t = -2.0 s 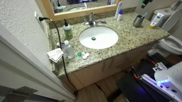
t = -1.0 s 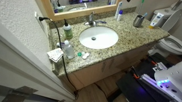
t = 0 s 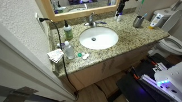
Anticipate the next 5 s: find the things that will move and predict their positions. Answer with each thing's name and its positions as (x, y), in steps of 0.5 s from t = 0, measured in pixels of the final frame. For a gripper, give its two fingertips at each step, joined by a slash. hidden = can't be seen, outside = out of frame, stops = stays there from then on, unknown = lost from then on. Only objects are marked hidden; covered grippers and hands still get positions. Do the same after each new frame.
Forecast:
gripper: (118, 10)/(117, 15) (113, 13)/(112, 18) (109, 13)/(107, 17) (107, 17)/(106, 22) (104, 20)/(103, 24) (104, 20)/(103, 25) (104, 22)/(103, 26) (103, 24)/(103, 25) stops

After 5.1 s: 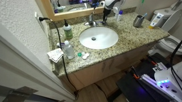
purple razor: (102, 22) (100, 21) (99, 20) (101, 21) (106, 25) (104, 27) (98, 29) (99, 30) (100, 30) (99, 29) (99, 28)
gripper: (103, 23)/(103, 24) (101, 21)/(101, 22) (101, 21)/(101, 22) (102, 21)/(102, 22) (109, 27)/(110, 28) (106, 26)/(106, 27) (99, 29)/(100, 30) (101, 31)/(101, 32) (103, 31)/(104, 31) (102, 30)/(102, 30) (101, 28)/(102, 29)

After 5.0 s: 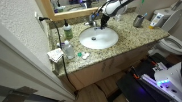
purple razor: (99, 28) (101, 28) (103, 29) (106, 28) (116, 26) (119, 25) (124, 26) (128, 29) stops
gripper: (101, 28)/(102, 29) (101, 28)/(101, 28) (101, 28)/(102, 29) (108, 29)/(109, 30) (118, 27)/(118, 28) (120, 26)/(120, 27) (130, 24)/(130, 25) (130, 30)/(129, 31) (130, 31)/(129, 31) (135, 28)/(131, 30) (142, 24)/(136, 28)

